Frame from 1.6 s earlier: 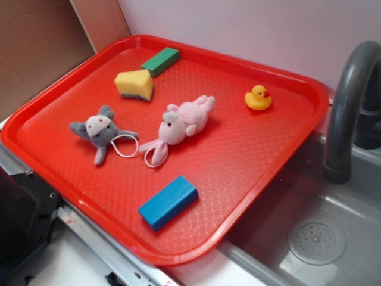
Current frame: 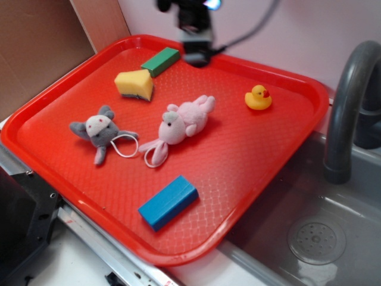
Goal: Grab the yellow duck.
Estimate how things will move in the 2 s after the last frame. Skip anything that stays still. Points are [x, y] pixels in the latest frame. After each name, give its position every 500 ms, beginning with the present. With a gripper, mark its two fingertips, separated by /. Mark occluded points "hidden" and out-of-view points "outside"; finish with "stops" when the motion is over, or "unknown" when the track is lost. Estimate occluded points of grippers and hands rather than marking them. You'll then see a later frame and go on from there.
yellow rubber duck: [258, 98] [258, 98] [257, 98] [238, 86] [209, 66]
robot's right gripper: [225, 25]/[219, 66] [263, 74]/[255, 110] [261, 92]/[254, 124] [264, 100]/[262, 121] [207, 65]/[218, 85]

